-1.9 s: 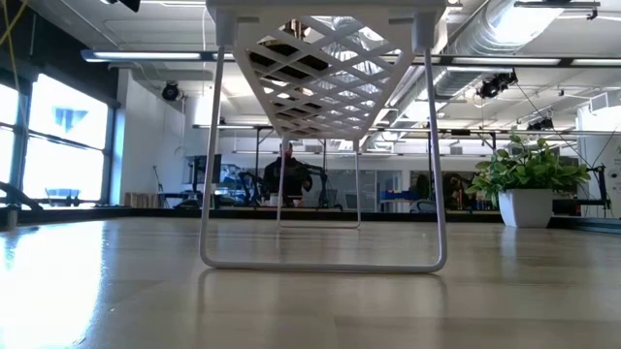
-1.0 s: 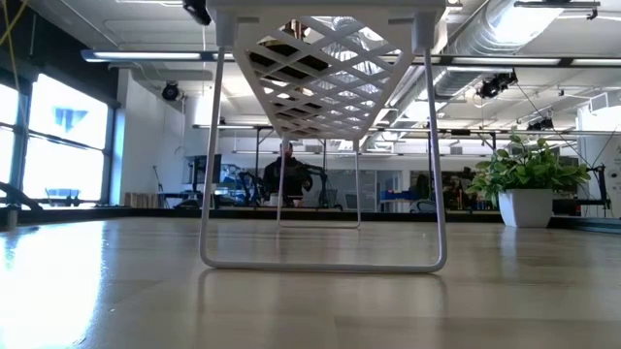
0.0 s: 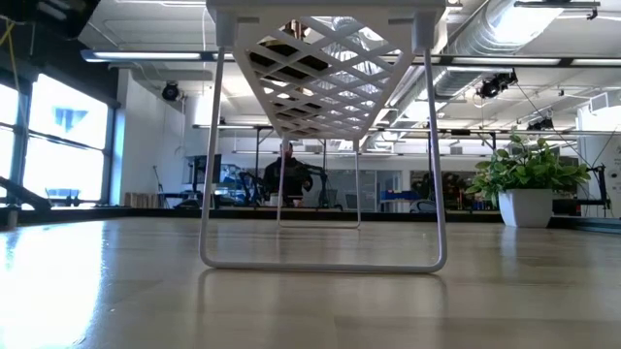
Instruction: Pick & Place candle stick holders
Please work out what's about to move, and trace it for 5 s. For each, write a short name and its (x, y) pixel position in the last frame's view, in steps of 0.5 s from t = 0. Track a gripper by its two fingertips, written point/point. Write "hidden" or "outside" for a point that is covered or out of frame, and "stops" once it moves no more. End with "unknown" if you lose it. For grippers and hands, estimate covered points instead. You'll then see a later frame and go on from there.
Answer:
ribbed clear glass candlestick holder: hidden hidden hidden hidden hidden hidden (11, 216) (26, 183) (33, 174) (56, 82) hidden
robot's left gripper: outside outside outside outside outside (5, 114)/outside (68, 120)/outside (85, 136)/outside (101, 125)/outside (136, 21)/outside outside

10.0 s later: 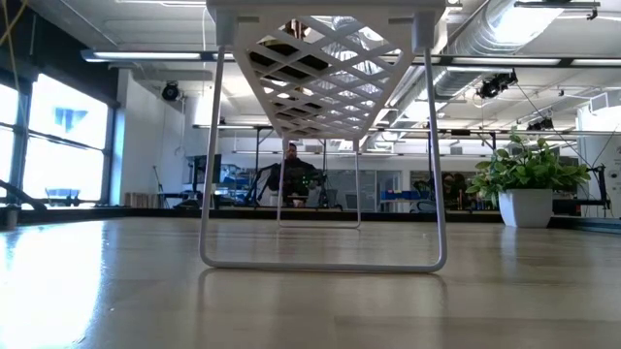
robot's right gripper: outside outside outside outside outside outside outside outside outside/(321, 5) outside/(315, 21) outside/(305, 31)

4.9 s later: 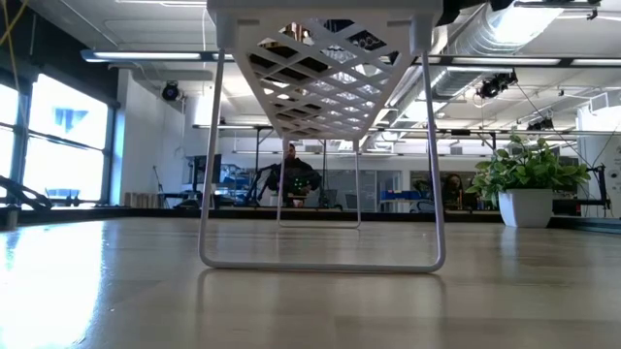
robot's left gripper: outside outside outside outside outside outside outside outside outside outside (179, 7)/(179, 7)
robot's right gripper: outside/(305, 29) outside/(303, 23) outside outside outside outside outside outside outside outside outside

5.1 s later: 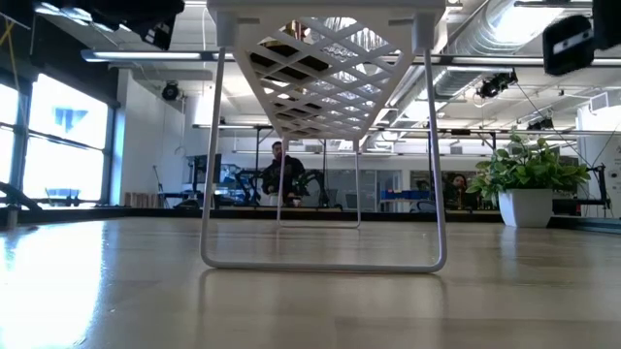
robot's left gripper: (179, 4)/(179, 4) (159, 37)/(159, 37) (126, 62)/(126, 62) (120, 54)/(120, 54) (142, 109)/(142, 109) (150, 111)/(150, 111) (152, 126)/(152, 126) (151, 131)/(151, 131) stops
robot's right gripper: outside (561, 41)/(561, 41) (541, 68)/(541, 68) (532, 77)/(532, 77) (510, 84)/(510, 84) (506, 85)/(506, 85) (495, 95)/(495, 95) (490, 96)/(490, 96) stops

